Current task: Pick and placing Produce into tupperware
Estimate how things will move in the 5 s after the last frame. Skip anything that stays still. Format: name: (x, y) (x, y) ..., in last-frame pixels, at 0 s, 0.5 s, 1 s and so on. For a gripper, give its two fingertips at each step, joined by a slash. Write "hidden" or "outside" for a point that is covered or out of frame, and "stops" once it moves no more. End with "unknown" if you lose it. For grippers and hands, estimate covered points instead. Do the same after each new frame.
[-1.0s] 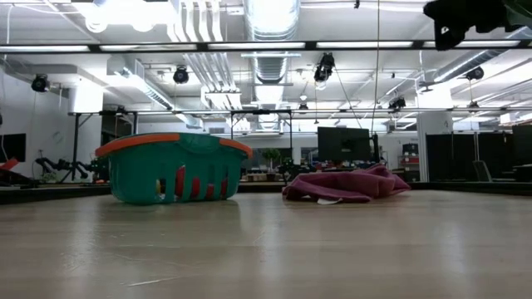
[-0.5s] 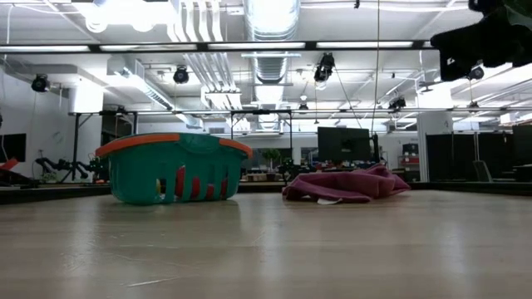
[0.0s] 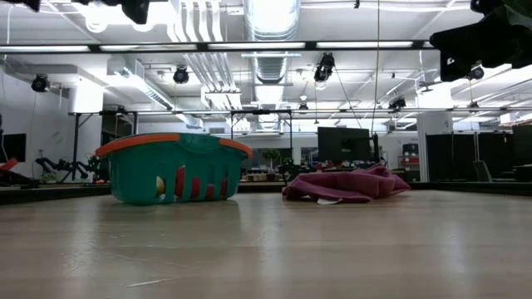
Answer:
robot's left gripper: outside (123, 17)/(123, 17) (114, 46)/(114, 46) (125, 74)/(125, 74) stops
robot's right gripper: (430, 39)/(430, 39) (430, 41)/(430, 41) (428, 43)/(428, 43) (424, 49)/(424, 49) (422, 64)/(422, 64) (420, 74)/(420, 74) stops

